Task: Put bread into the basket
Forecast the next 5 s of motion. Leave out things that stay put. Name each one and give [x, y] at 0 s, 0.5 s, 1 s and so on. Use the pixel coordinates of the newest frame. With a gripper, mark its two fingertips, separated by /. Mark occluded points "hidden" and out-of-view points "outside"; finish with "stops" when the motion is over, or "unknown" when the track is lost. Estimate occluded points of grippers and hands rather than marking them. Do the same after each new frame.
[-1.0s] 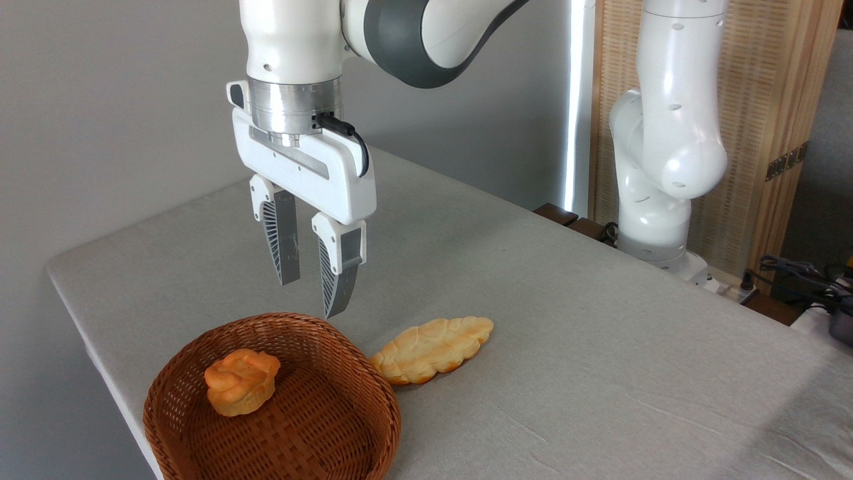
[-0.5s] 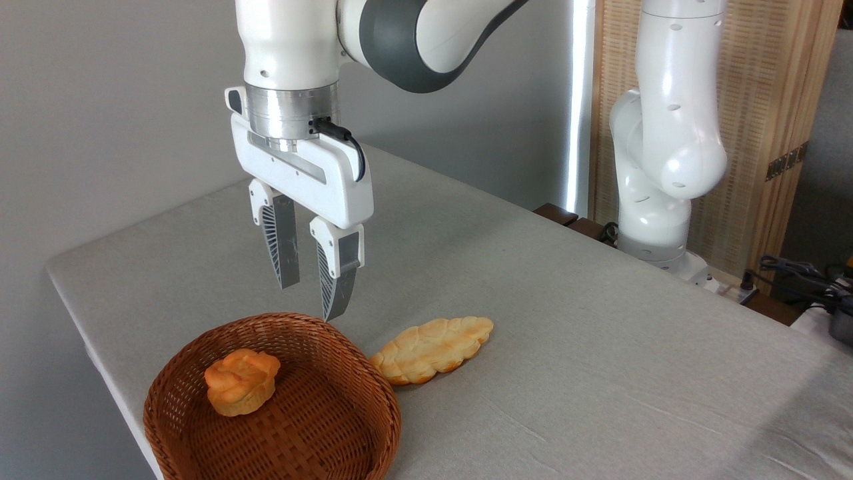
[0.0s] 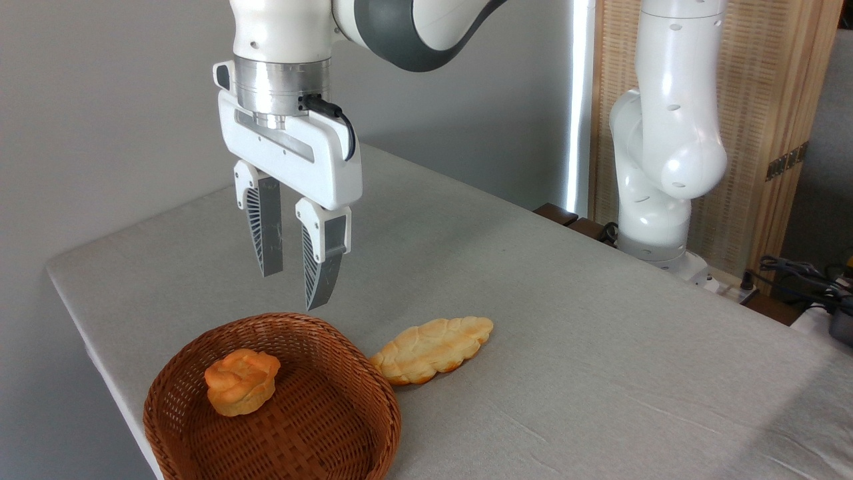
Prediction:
robot gripper: [272, 273]/[316, 309] [276, 275]/[317, 311] [303, 277]/[345, 311] [348, 290]/[391, 323] [396, 313]/[439, 345] [412, 328]/[452, 360] [413, 332]/[453, 365] [416, 335]/[454, 369] [417, 339]/[456, 373] [418, 339]/[454, 370] [421, 340]/[452, 366]

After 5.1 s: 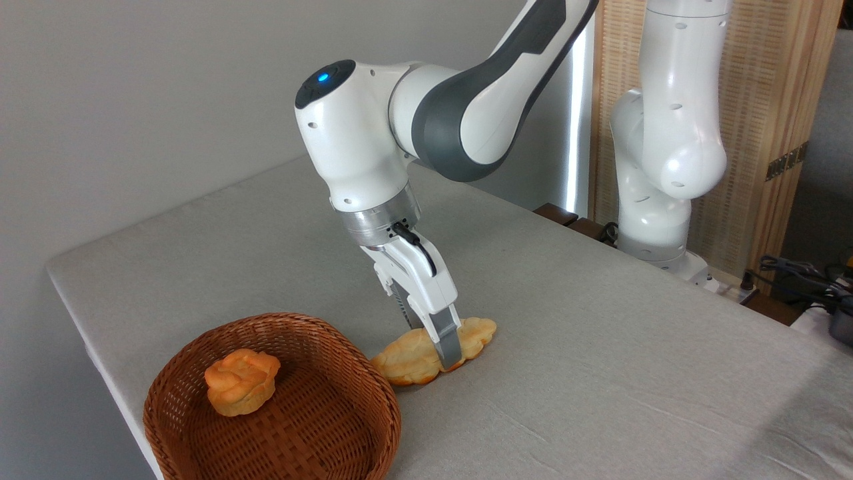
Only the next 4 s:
long braided bread: [432, 351] [446, 313] [383, 287] [322, 277] [272, 336] [249, 366] [255, 413] [257, 424] [257, 424]
robot gripper: [421, 340]/[452, 365] [437, 301]/[467, 324] [379, 272]/[404, 299] [323, 262]/[346, 291] [276, 322]/[301, 353] [251, 349]/[279, 385] [242, 355]/[281, 395] [232, 314]/[279, 352] [267, 290]/[315, 324]

